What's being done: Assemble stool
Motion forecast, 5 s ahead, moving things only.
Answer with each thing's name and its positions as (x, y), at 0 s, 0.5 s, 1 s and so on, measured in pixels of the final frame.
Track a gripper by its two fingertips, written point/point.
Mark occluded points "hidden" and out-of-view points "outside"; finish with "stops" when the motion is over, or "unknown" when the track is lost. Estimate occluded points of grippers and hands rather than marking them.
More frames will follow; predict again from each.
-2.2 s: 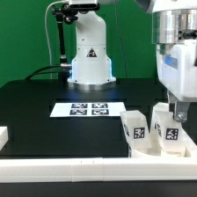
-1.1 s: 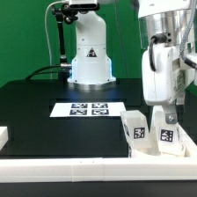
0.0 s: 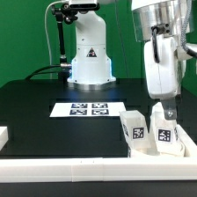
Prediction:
gripper: (176, 106)/(172, 117) (166, 108)/(177, 118) (151, 105)/(181, 113) (150, 107)/(190, 110) (151, 110)/(191, 109) (156, 114)/(186, 110) (157, 117)/(176, 110) (157, 127)/(175, 120) (159, 126)/(171, 122) (157, 125)/(173, 123) (153, 124)/(173, 125)

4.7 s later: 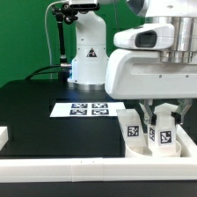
white stool leg: (162, 135) (163, 135) (165, 136) (166, 136) (169, 136) (171, 137) (172, 137) stops
white stool leg: (131, 130) (133, 129) (134, 129) (135, 129) stops
white stool leg: (164, 123) (166, 124) (168, 124) (170, 124) (169, 124) (169, 124) (168, 124) stops
round white stool seat: (153, 150) (155, 150) (156, 150) stops
gripper: (154, 125)/(173, 124) (153, 124)/(174, 125) (153, 123)/(174, 126) (157, 122)/(174, 127) (163, 123)/(173, 128) (168, 122)/(170, 128) (171, 122)/(169, 128) (171, 111)/(177, 122) (164, 112)/(185, 123) (156, 115)/(193, 121) (155, 115)/outside

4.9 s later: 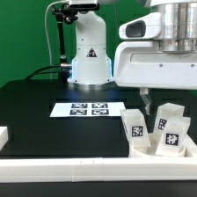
white stool leg: (173, 137) (173, 137) (173, 137) (173, 137) (173, 137) (169, 137) (164, 138) (162, 139) (161, 139) (155, 138) (151, 138)
white stool leg: (135, 130) (135, 130) (135, 130) (135, 130) (135, 130) (134, 129) (133, 127) (133, 126) (134, 126) (138, 124) (139, 124)
white stool leg: (168, 124) (168, 124) (168, 124) (168, 124) (168, 124) (168, 124) (172, 125) (173, 126) (175, 126) (179, 126) (180, 127)
gripper: (155, 115)/(195, 119) (157, 117)/(195, 116) (162, 117)/(195, 114) (172, 121)/(193, 116) (167, 128)/(180, 122) (163, 128)/(172, 124) (162, 127)/(173, 125) (151, 128)/(169, 126) (150, 127)/(171, 127) (147, 126)/(168, 128) (138, 125)/(168, 129)

